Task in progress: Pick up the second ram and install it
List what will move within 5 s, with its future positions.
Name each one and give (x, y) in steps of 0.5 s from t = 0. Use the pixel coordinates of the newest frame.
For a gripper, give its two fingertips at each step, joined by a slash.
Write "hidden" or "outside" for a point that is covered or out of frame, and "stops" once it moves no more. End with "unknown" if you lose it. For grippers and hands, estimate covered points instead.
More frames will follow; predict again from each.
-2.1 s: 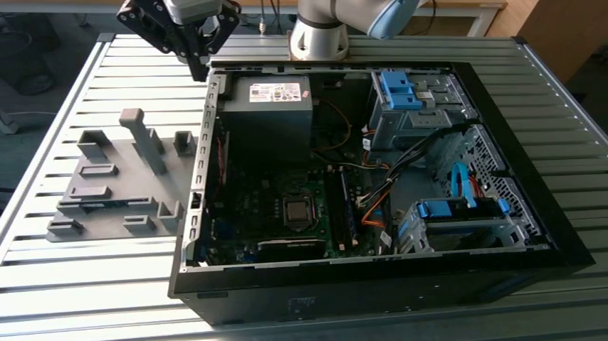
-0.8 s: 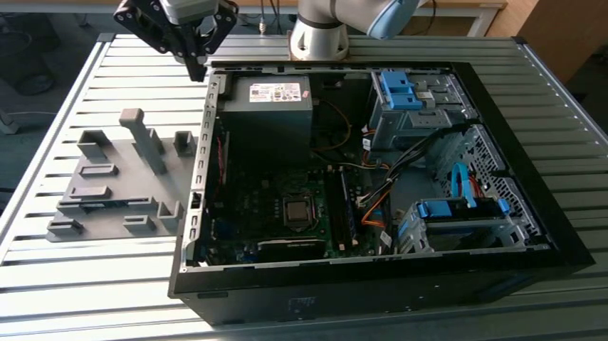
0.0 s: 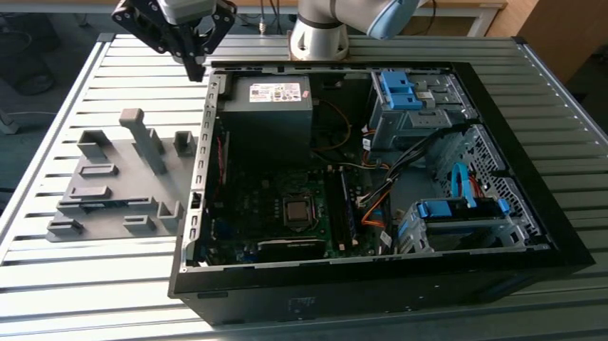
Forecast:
gripper: (200, 80)/(200, 80) (199, 80)/(199, 80) (198, 80)/(198, 80) (195, 80)/(194, 80) (192, 80)/(191, 80) (190, 80)/(190, 80) (189, 80)/(189, 80) (188, 80)/(187, 80) (186, 80)/(186, 80) stops

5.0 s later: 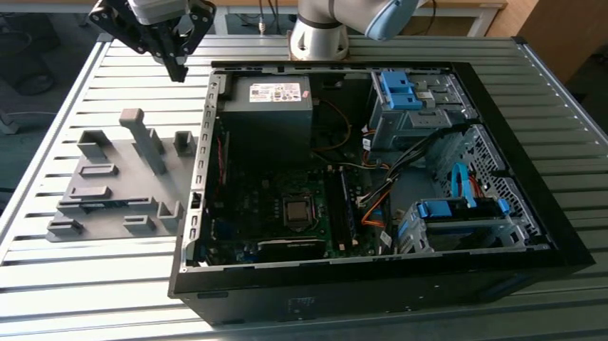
gripper: (183, 80)/(182, 80) (181, 80)/(181, 80) (180, 80)/(180, 80) (179, 80)/(178, 80) (178, 80)/(177, 80) (177, 80)/(176, 80) (175, 80)/(174, 80) (173, 80)/(172, 80) (170, 80)/(170, 80) stops

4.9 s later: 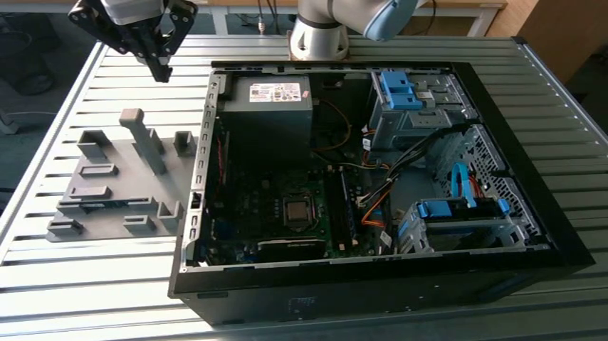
gripper: (167, 80)/(167, 80) (165, 80)/(165, 80) (163, 80)/(163, 80) (161, 80)/(160, 80) (156, 81)/(155, 81) (152, 81)/(152, 81) (150, 81)/(149, 81) (147, 81)/(146, 81) (144, 81)/(143, 81) (141, 81)/(140, 81) (139, 81)/(138, 81)

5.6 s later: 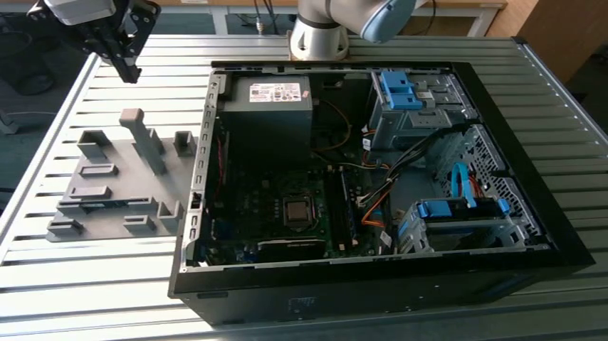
gripper: (136, 81)/(135, 81) (134, 81)/(133, 81) (132, 81)/(131, 81) (129, 81)/(128, 81) (125, 81)/(124, 81) (122, 85)/(121, 85) (120, 86)/(119, 86) (118, 86)/(118, 86) (118, 86)/(118, 86) (114, 86)/(114, 86) (109, 89)/(109, 89)

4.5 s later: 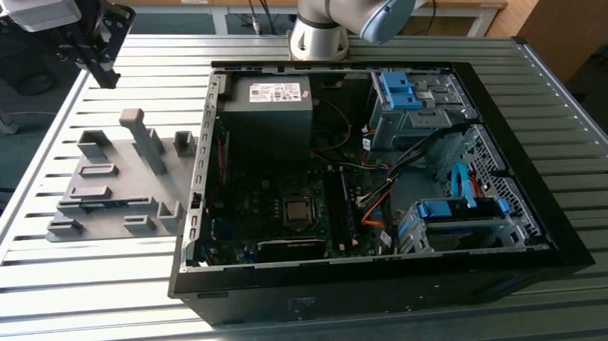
gripper: (114, 86)/(114, 86) (109, 89)/(109, 89) (100, 94)/(100, 94) (90, 101)/(89, 101) (70, 106)/(70, 106) (49, 108)/(49, 108) (44, 108)/(43, 108) stops

